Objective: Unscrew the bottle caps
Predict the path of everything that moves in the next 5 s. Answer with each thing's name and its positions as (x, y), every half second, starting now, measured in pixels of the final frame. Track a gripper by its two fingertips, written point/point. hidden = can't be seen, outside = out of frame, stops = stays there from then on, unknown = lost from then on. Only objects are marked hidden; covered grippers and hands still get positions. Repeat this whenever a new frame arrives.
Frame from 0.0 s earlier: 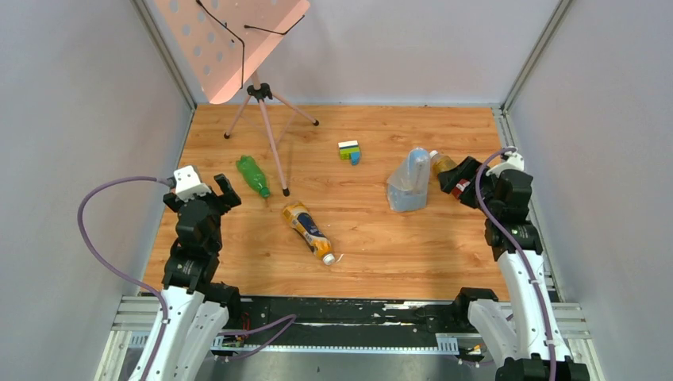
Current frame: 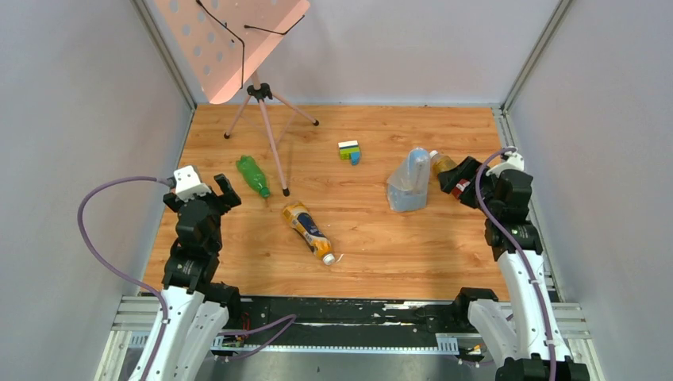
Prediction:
translucent blue-grey container: (409, 182) (408, 176) (408, 170) (407, 165) (406, 159) (405, 153) (405, 147) (404, 141) (403, 136) stops
robot's left gripper: (194, 192)/(225, 180) (207, 198)/(236, 185) (234, 199)/(260, 191) (249, 205)/(273, 200) (252, 203)/(276, 198) (255, 207)/(279, 202) (259, 213)/(282, 208) (259, 215)/(282, 210) (259, 217)/(282, 211) (265, 221)/(286, 214) (271, 229)/(292, 221)
robot's right gripper: (439, 174)/(465, 187) (438, 171)/(461, 186) (422, 197)/(442, 203) (414, 207)/(432, 213) (413, 198)/(428, 205) (400, 205)/(416, 214) (393, 205)/(411, 216) (388, 184)/(404, 193) (382, 149)/(398, 157) (382, 162)/(397, 171) (351, 212)/(365, 216)

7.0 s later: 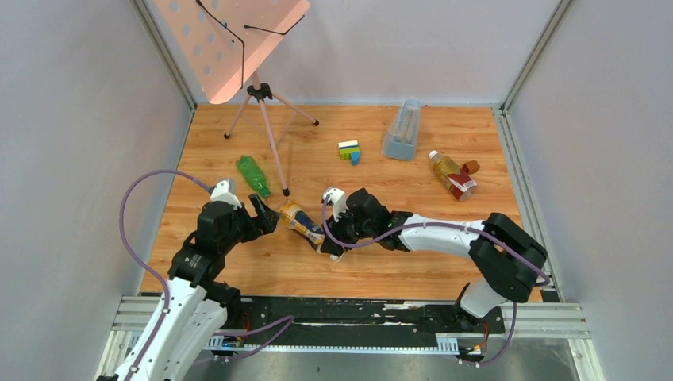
orange bottle with blue label: (307, 228) (316, 239) (322, 245) (326, 248) (326, 249) (325, 249) (324, 248) (323, 254) (324, 249) (324, 240) (328, 236)
robot's left gripper: (253, 222)/(278, 214) (262, 218)/(286, 213) (270, 220)/(293, 217) (294, 210)/(313, 214) (315, 232)/(332, 239) (323, 238)/(335, 245) (325, 236)/(338, 246) (328, 248)/(340, 258) (327, 242)/(339, 249) (318, 238)/(331, 244) (326, 234)/(338, 242)
robot's right gripper: (322, 249)/(330, 240) (338, 259)/(343, 247) (347, 260)/(350, 246) (355, 258)/(355, 242) (355, 252)/(354, 236) (356, 251)/(353, 234) (356, 248)/(355, 231) (356, 243)/(354, 227) (353, 242)/(354, 221) (357, 223)/(377, 209) (371, 198)/(385, 201)

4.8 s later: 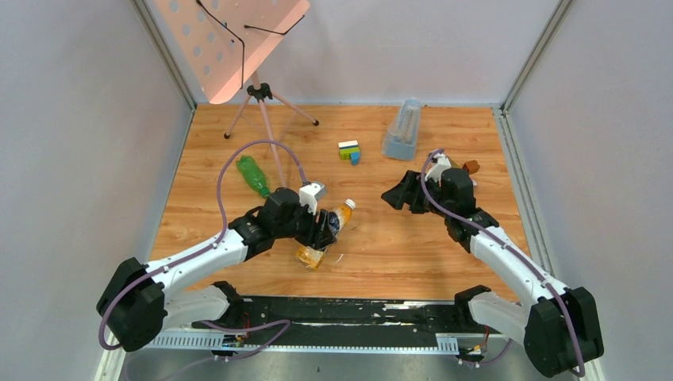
robot's left gripper: (323, 233)/(336, 240) (330, 237)/(341, 246) (334, 233)/(347, 247) (322, 214)/(342, 230) (316, 209)/(338, 227) (334, 215)/(350, 237) (332, 221)/(341, 233) (335, 227)/(340, 237) (334, 235)/(337, 246) (331, 232)/(335, 243) (329, 231)/(333, 242)
robot's right gripper: (381, 196)/(399, 198) (362, 204)/(370, 209) (360, 206)/(363, 209) (363, 203)/(367, 207) (363, 203)/(367, 208) (360, 203)/(364, 208) (359, 204)/(364, 209) (361, 206)/(369, 214) (363, 212)/(369, 217) (362, 221)/(367, 224) (359, 222)/(364, 225)

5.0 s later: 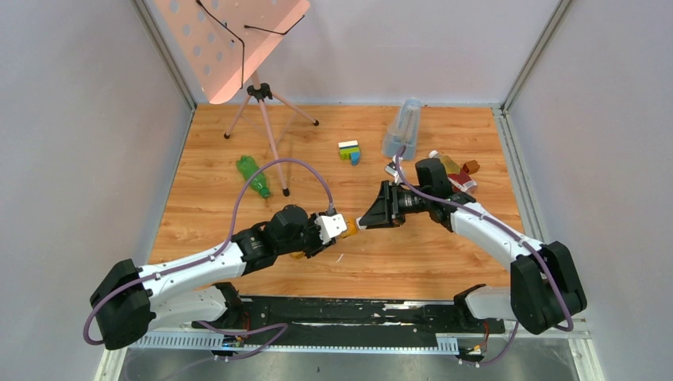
robot's right gripper: (359, 222)/(364, 225) (358, 222)/(362, 224) (357, 223)/(361, 225) (356, 220)/(360, 222) (354, 230)/(358, 227) (359, 237)/(364, 226) (349, 223)/(358, 221) (349, 223)/(356, 224) (349, 219)/(353, 220) (349, 221)/(353, 222) (356, 225)/(359, 221)

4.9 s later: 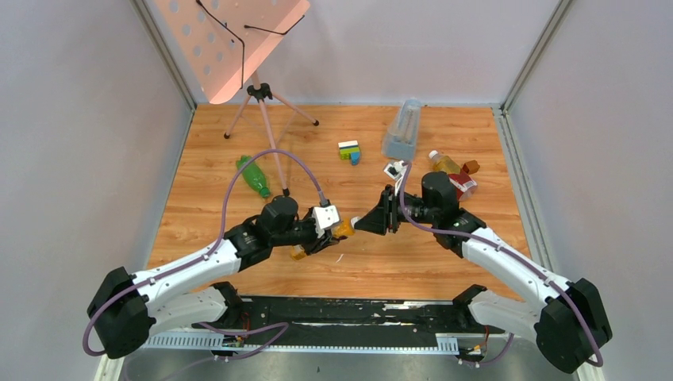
orange bottle with blue label: (323, 238) (327, 239) (330, 237) (332, 233) (335, 229) (338, 227) (340, 226) (344, 229) (349, 233) (352, 228) (348, 222)
robot's left gripper: (335, 232)/(338, 241) (340, 239)/(342, 248) (341, 235)/(344, 244) (345, 223)/(350, 230) (345, 217)/(351, 223) (347, 216)/(354, 221) (348, 215)/(355, 220) (352, 216)/(358, 221) (365, 223)/(367, 229) (359, 213)/(362, 219) (353, 210)/(360, 215)
robot's right gripper: (356, 224)/(359, 221) (361, 231)/(362, 224) (366, 210)/(375, 199) (362, 195)/(373, 195) (350, 187)/(360, 189) (346, 184)/(353, 186) (346, 183)/(353, 185) (350, 184)/(355, 184) (357, 190)/(356, 187) (366, 175)/(370, 171) (357, 178)/(368, 181)

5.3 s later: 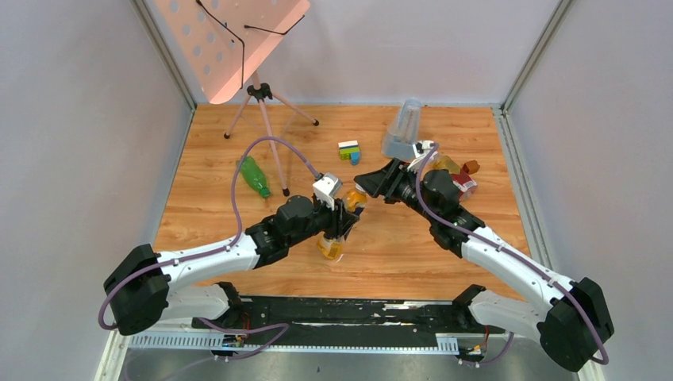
robot's left gripper: (351, 212)/(359, 217) (350, 212)/(358, 217) (351, 212)/(358, 217) (355, 212)/(360, 218) (362, 214)/(365, 220) (364, 219)/(365, 227) (361, 211)/(367, 218) (353, 209)/(360, 215) (348, 209)/(356, 215) (348, 209)/(355, 215) (355, 214)/(361, 221)
robot's right gripper: (356, 177)/(367, 180) (355, 179)/(361, 181) (353, 180)/(359, 182) (354, 181)/(358, 180) (358, 185)/(359, 180) (358, 198)/(359, 187) (350, 182)/(358, 180) (348, 180)/(357, 180) (349, 179)/(358, 180) (350, 179)/(356, 180) (360, 186)/(363, 185)

